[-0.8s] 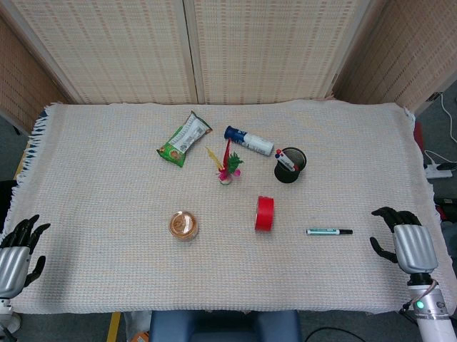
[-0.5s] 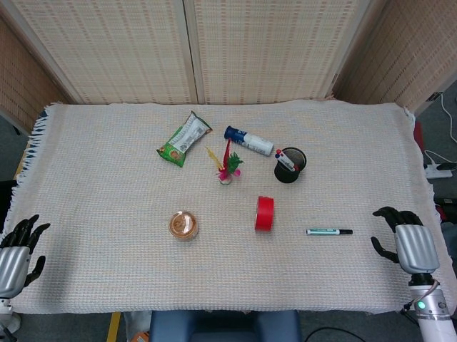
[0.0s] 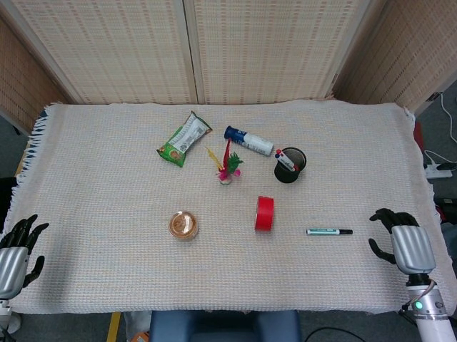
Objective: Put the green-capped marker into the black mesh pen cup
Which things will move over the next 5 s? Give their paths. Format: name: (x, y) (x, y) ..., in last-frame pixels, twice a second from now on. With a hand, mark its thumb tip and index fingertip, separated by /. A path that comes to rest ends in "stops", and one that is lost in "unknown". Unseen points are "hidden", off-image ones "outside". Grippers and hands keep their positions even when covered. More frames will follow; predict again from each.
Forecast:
green marker: (329, 232) (329, 232) (329, 232) (329, 232) (329, 232) (329, 231) (326, 226) (315, 204) (304, 171) (297, 159) (294, 163)
right robot hand: (371, 239)/(370, 219) (354, 234)/(352, 216) (332, 236)/(327, 220) (318, 237)/(311, 223) (315, 236)/(310, 226) (314, 235)/(311, 228) (312, 231)/(309, 224) (302, 207)/(302, 198) (295, 171)/(295, 160) (292, 157)/(292, 147) (293, 164)/(292, 154)

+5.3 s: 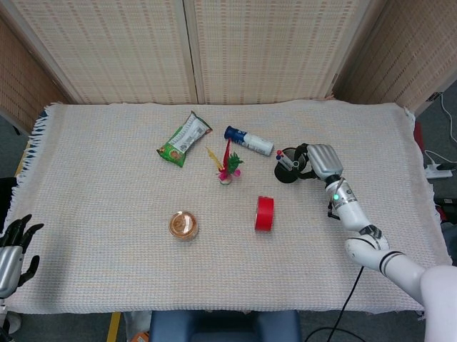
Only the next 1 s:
right robot hand: (297, 172)/(296, 161) (294, 169)/(288, 148) (311, 174)/(306, 157)

